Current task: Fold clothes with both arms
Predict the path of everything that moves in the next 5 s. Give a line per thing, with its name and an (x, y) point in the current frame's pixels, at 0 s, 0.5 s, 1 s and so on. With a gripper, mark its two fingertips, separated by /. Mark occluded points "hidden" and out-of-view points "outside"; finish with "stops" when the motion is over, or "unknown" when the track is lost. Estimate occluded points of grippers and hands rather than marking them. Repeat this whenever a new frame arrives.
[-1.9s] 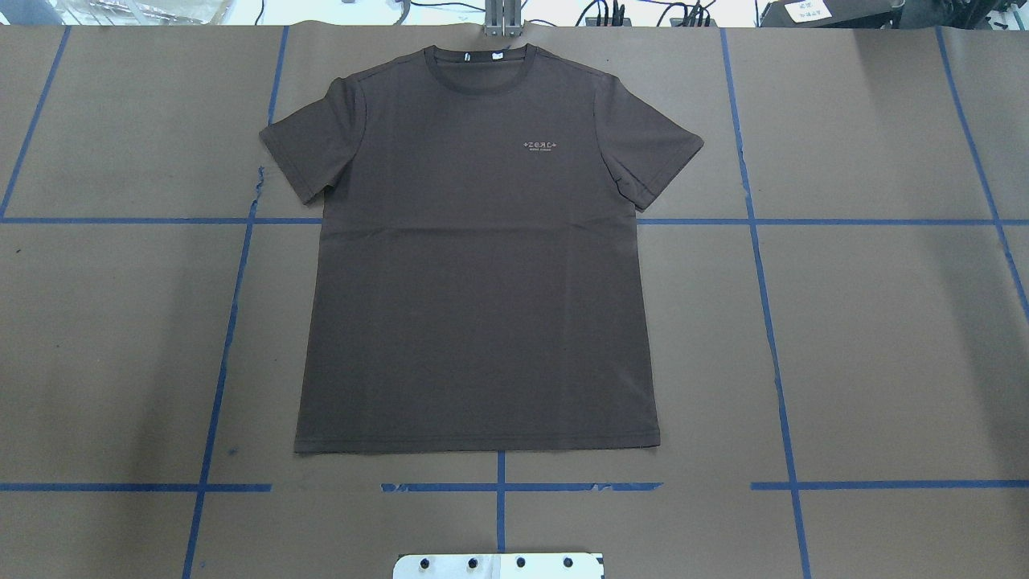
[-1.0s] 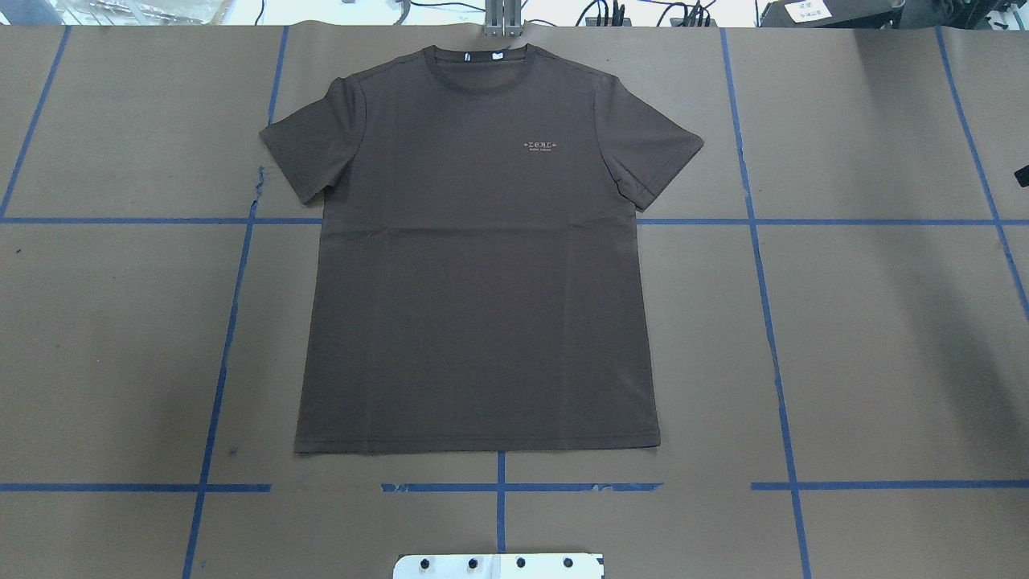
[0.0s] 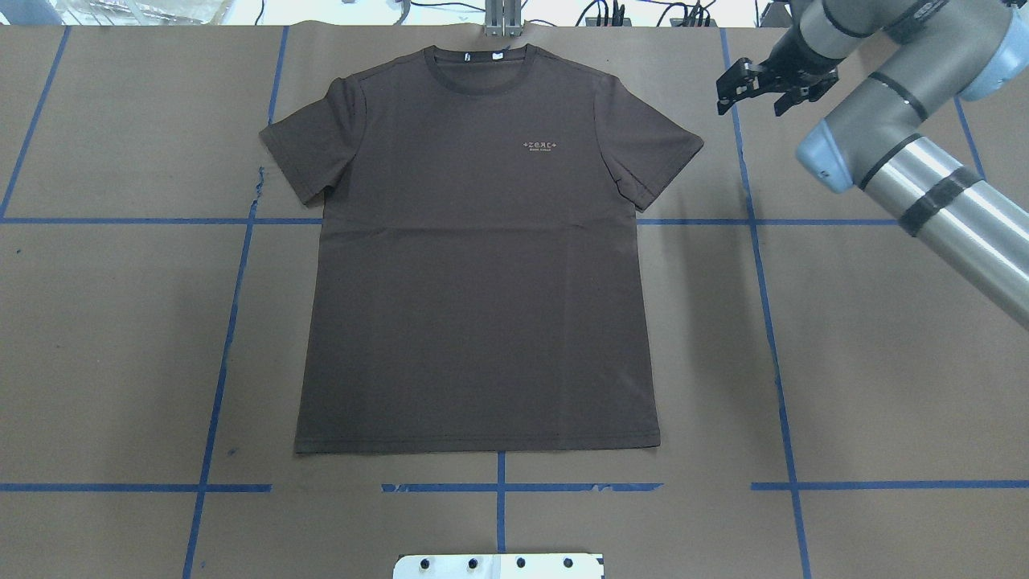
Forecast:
robot's right gripper: (721, 113)/(773, 113) (680, 138)/(730, 139) (669, 141)/(719, 141) (670, 144)/(719, 144) (675, 147)/(712, 147) (688, 146)/(688, 146) (683, 142)/(685, 142) (671, 143)/(711, 143) (671, 144)/(716, 143) (679, 145)/(704, 145) (678, 138)/(687, 138)

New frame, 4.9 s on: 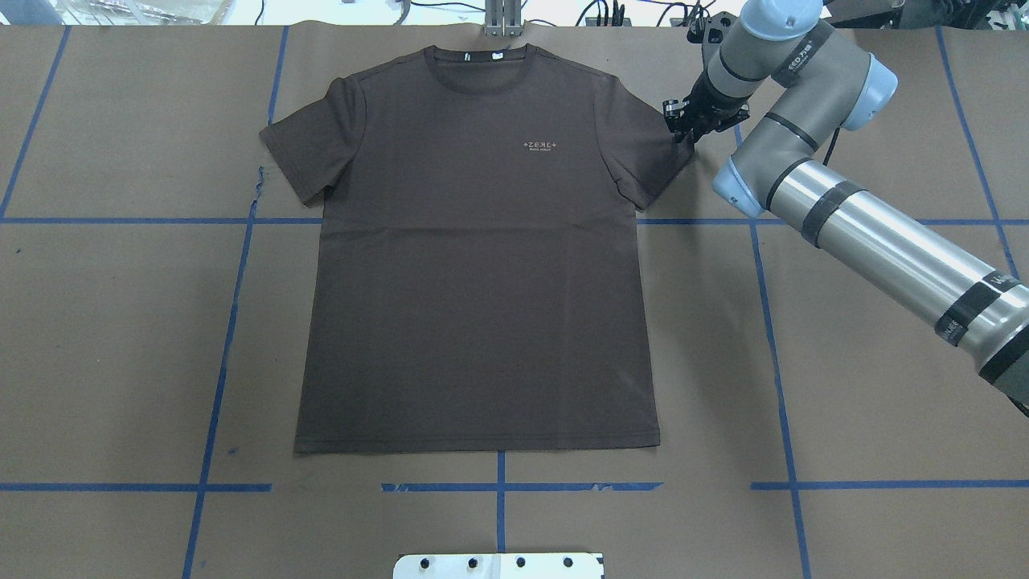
robot's left gripper: outside outside outside outside outside (19, 62)/(82, 76) (174, 105)/(230, 106) (227, 122)/(280, 122) (236, 128)/(287, 129) (244, 129)/(289, 130) (248, 134)/(290, 134)
robot's right gripper: (676, 140)/(693, 140) (671, 128)/(672, 128) (592, 111)/(594, 111) (535, 121)/(537, 121) (519, 124)/(546, 123) (551, 128)/(609, 132) (609, 145)/(675, 150) (646, 154)/(713, 154) stops

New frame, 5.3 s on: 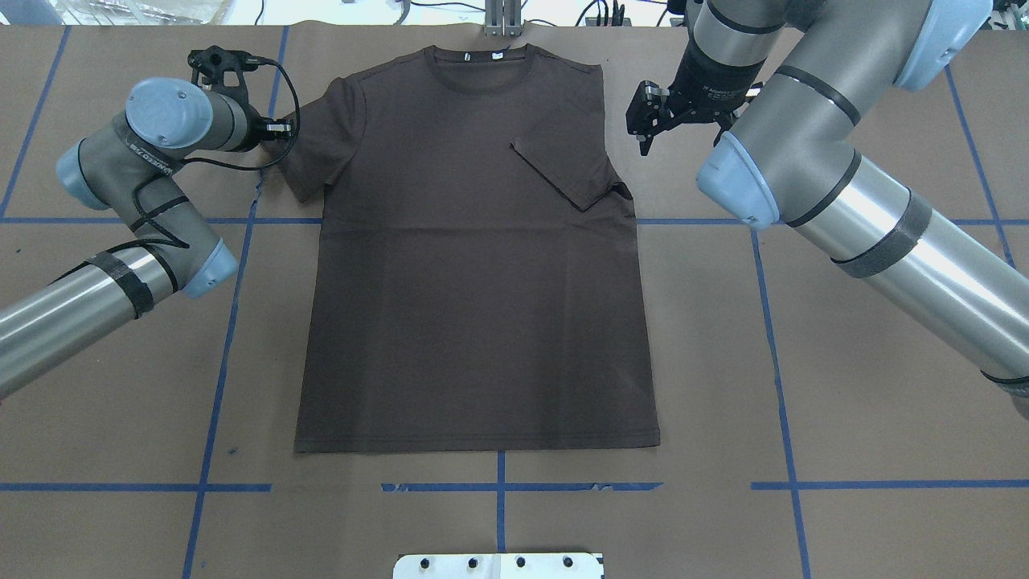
robot's left gripper: (253, 134)/(287, 135) (268, 135)/(284, 135) (311, 121)/(313, 120) (393, 95)/(395, 95) (427, 110)/(437, 107) (405, 148)/(448, 132) (327, 219)/(379, 202) (277, 288)/(335, 277) (266, 309)/(330, 300) stops
robot's right gripper: (645, 152)/(712, 152) (645, 153)/(713, 153) (646, 153)/(714, 154) (650, 155)/(718, 155) (656, 159)/(721, 158) (656, 171)/(720, 173) (642, 248)/(709, 256) (631, 330)/(698, 340) (625, 401)/(689, 410) (625, 426)/(687, 434) (627, 429)/(687, 437)

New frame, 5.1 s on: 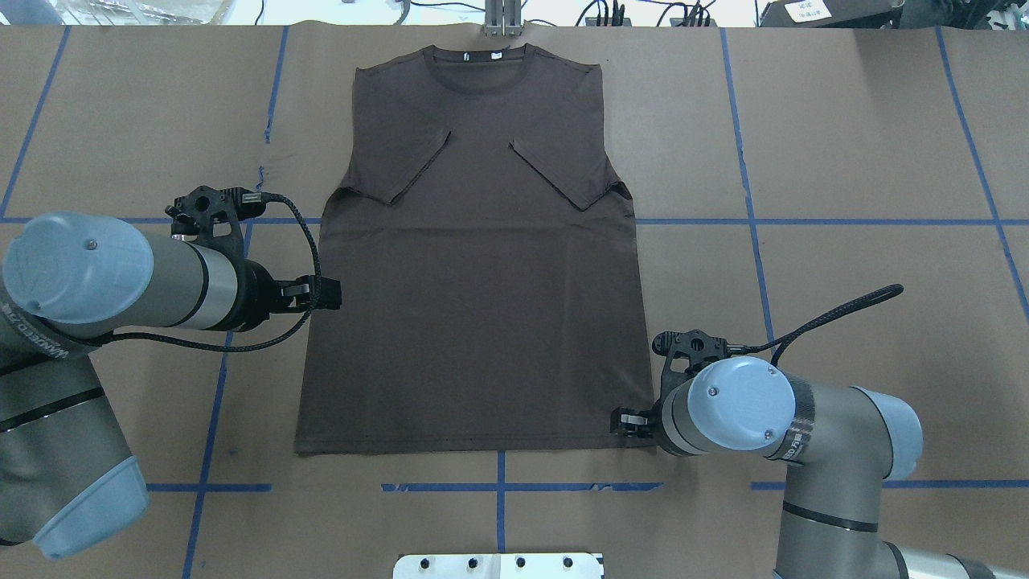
robot's left gripper: (271, 310)/(335, 301) (273, 309)/(337, 301) (278, 308)/(342, 299) (297, 372)/(359, 353) (288, 424)/(350, 401) (272, 442)/(334, 419) (282, 462)/(340, 439) (287, 463)/(339, 443) (284, 460)/(334, 441) stops
robot's right gripper: (626, 430)/(684, 437) (642, 434)/(658, 436) (647, 432)/(648, 432) (638, 424)/(640, 424) (634, 416)/(636, 416) (633, 411)/(634, 411) (636, 406)/(637, 406) stops

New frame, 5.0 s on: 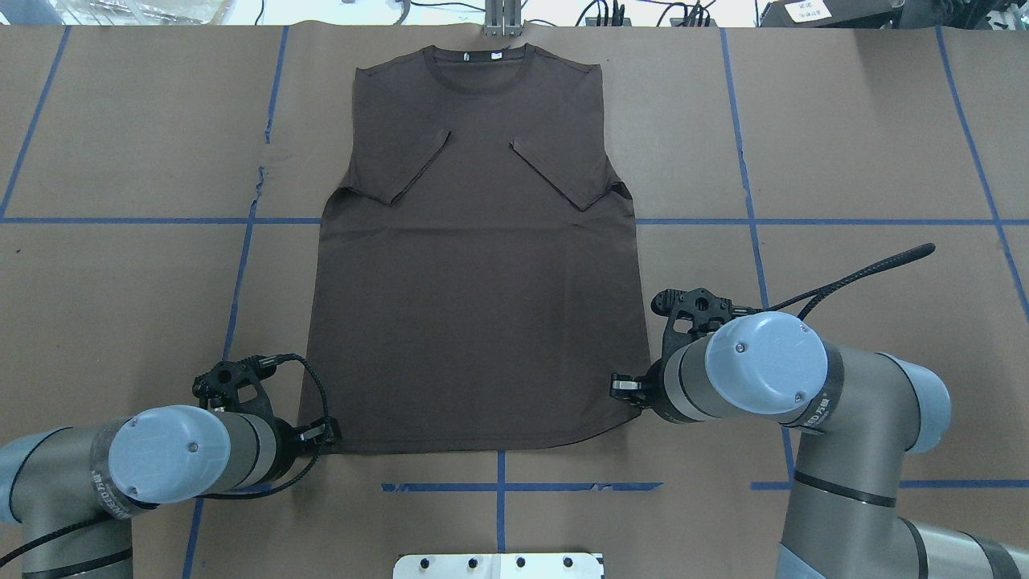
dark brown t-shirt: (478, 261) (478, 261) (478, 261) (484, 276) (489, 290) (498, 348) (499, 323) (497, 286) (495, 263) (497, 249) (494, 239)
robot's left gripper: (284, 455)/(330, 437) (287, 453)/(326, 437) (307, 445)/(309, 444) (310, 443)/(311, 443) (306, 452)/(308, 451) (287, 532)/(288, 532) (295, 492)/(297, 491) (314, 334)/(315, 334) (319, 254)/(320, 254) (313, 193)/(315, 192) (322, 164)/(323, 163)
robot's right gripper: (638, 401)/(640, 401) (637, 401)/(638, 402) (637, 402)/(638, 402) (637, 406)/(639, 406) (665, 437)/(666, 438) (706, 487)/(708, 487) (713, 408)/(714, 408) (673, 292)/(675, 292) (660, 226)/(661, 226) (663, 172)/(664, 172) (645, 145)/(646, 146)

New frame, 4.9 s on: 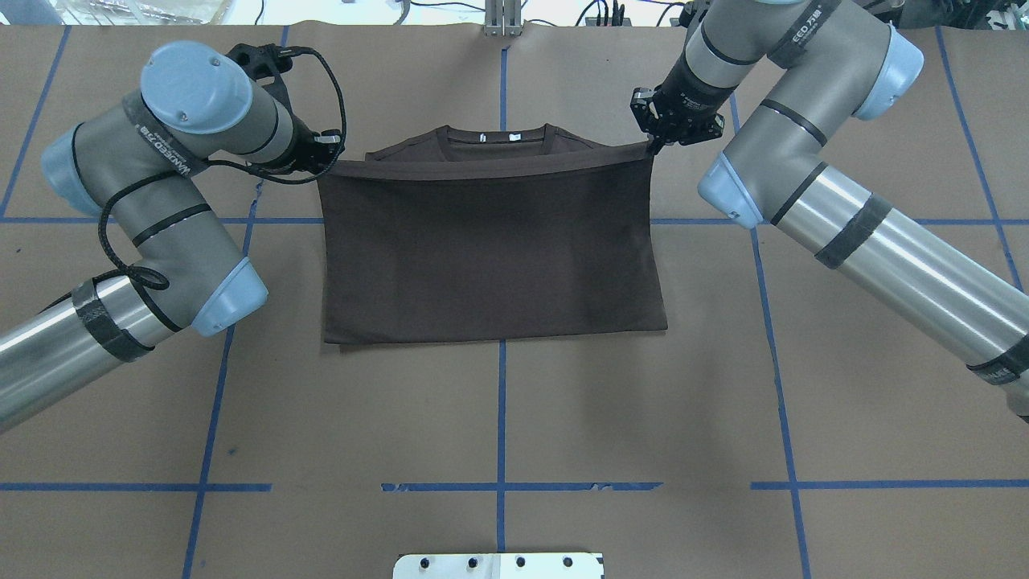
dark brown t-shirt: (494, 240) (494, 237) (495, 233) (495, 233) (495, 234) (495, 236) (495, 236) (495, 236) (497, 238) (505, 244) (513, 251)
robot's left gripper: (317, 169)/(318, 168) (326, 158)/(327, 158) (327, 153)/(329, 153) (332, 150)/(334, 150) (324, 149)/(354, 141) (315, 150)/(373, 135) (324, 153)/(384, 136) (335, 167)/(395, 148) stops
robot's right gripper: (651, 150)/(652, 151) (639, 136)/(641, 136) (645, 132)/(646, 132) (640, 131)/(642, 131) (628, 132)/(643, 137) (613, 155)/(664, 172) (622, 252)/(678, 267) (623, 282)/(679, 295) (624, 291)/(674, 301) (647, 297)/(650, 298) (669, 330)/(670, 330)

